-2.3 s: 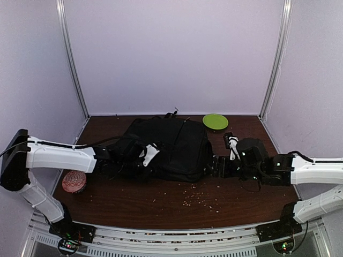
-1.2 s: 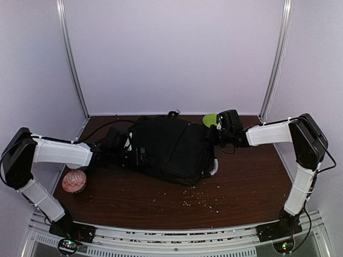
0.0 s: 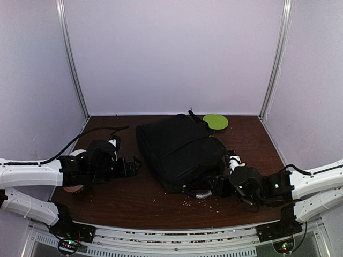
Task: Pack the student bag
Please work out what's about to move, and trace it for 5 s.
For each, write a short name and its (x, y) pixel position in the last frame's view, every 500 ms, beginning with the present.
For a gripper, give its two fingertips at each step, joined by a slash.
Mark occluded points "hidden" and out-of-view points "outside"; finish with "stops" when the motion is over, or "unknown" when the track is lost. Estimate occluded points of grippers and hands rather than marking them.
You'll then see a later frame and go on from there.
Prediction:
left gripper: (141, 163)/(139, 169) (145, 170)/(142, 177) (158, 173)/(156, 179) (169, 176)/(168, 182) (171, 178)/(171, 182) (171, 178)/(171, 182) stops
right gripper: (206, 181)/(206, 188) (192, 180)/(192, 188) (190, 187)/(190, 193) (186, 191)/(186, 196) (178, 189)/(177, 194) (182, 188)/(181, 193) (189, 188)/(188, 192) stops

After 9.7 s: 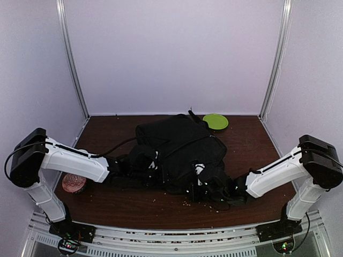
black backpack: (181, 153) (181, 153) (181, 154) (181, 154) (181, 154) (181, 154) (178, 156) (175, 156) (175, 156) (175, 156) (170, 155)
left gripper: (174, 177)/(173, 179) (174, 177)/(173, 179) (174, 177)/(173, 179) (174, 177)/(173, 179) (174, 177)/(173, 179) (171, 177)/(170, 179) (160, 178)/(160, 180) (149, 174)/(149, 178) (146, 168)/(146, 173) (145, 162)/(145, 167) (142, 150)/(142, 155)
right gripper: (184, 188)/(184, 192) (185, 189)/(185, 191) (186, 190)/(186, 192) (187, 190)/(187, 192) (192, 189)/(192, 192) (200, 187)/(200, 189) (206, 185)/(206, 187) (205, 186)/(205, 189) (206, 173)/(206, 178) (205, 162)/(205, 168) (186, 160)/(186, 166)

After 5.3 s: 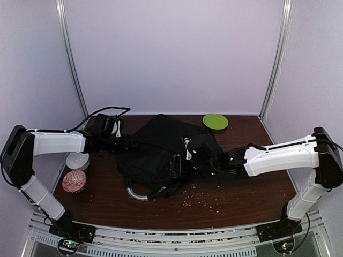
black backpack: (165, 155) (165, 155) (165, 155) (165, 155) (167, 155) (171, 155) stops
left gripper: (139, 141)/(139, 146) (150, 153)/(146, 159) (176, 174)/(170, 181) (181, 179)/(175, 186) (172, 181)/(168, 187) (161, 181)/(159, 187) (156, 180)/(155, 186) (160, 177)/(159, 183) (158, 179)/(158, 183) stops
right gripper: (165, 163)/(165, 169) (193, 156)/(192, 163) (206, 164)/(204, 169) (207, 170)/(206, 174) (198, 177)/(198, 182) (187, 187)/(187, 191) (179, 193)/(179, 197) (176, 192)/(176, 196) (177, 191)/(177, 195) (179, 191)/(179, 196) (180, 191)/(180, 196)

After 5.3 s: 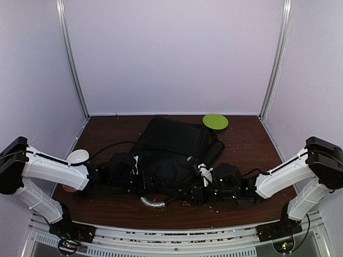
left gripper: (157, 180)/(156, 183) (157, 180)/(156, 183) (157, 180)/(156, 183) (157, 180)/(157, 183) (158, 180)/(157, 183) (158, 180)/(157, 184) (161, 182)/(160, 187) (165, 185)/(164, 191) (167, 187)/(166, 192) stops

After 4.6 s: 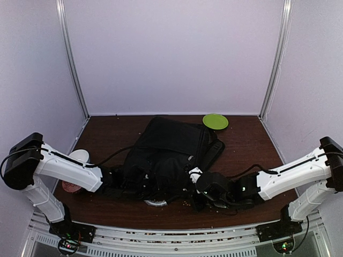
left gripper: (167, 189)/(166, 192) (166, 189)/(165, 192) (165, 190)/(165, 192) (163, 190)/(162, 192) (161, 190)/(160, 192) (159, 189)/(159, 191) (158, 189)/(158, 191) stops
right gripper: (185, 191)/(185, 193) (188, 190)/(188, 192) (190, 189)/(190, 192) (188, 190)/(188, 193) (186, 191)/(186, 195) (184, 191)/(184, 195) (182, 191)/(182, 194) (181, 190)/(181, 194) (183, 190)/(183, 192) (190, 186)/(190, 188) (192, 184)/(192, 186)

